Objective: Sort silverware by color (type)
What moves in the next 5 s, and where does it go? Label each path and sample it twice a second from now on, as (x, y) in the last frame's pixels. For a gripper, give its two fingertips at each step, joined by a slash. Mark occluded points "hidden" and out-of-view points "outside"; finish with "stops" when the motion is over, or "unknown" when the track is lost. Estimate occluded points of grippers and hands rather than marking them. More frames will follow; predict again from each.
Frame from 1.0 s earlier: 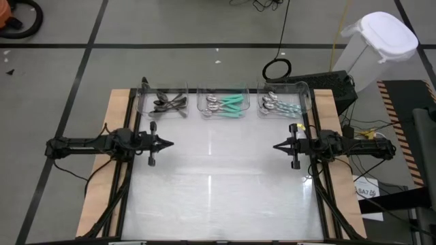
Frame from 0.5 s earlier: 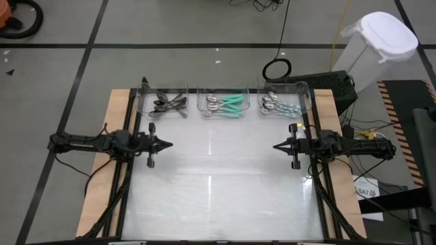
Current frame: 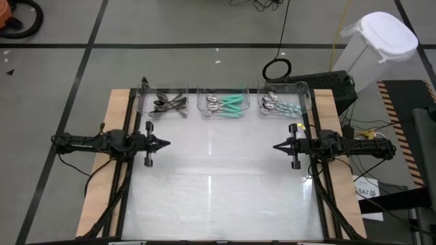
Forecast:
robot's left gripper: (171, 144)/(171, 144) (171, 146)/(171, 146) (172, 148)/(172, 148) (171, 148)/(171, 148) (171, 146)/(171, 146) (172, 149)/(172, 149) (173, 149)/(173, 149) (172, 156)/(172, 156) stops

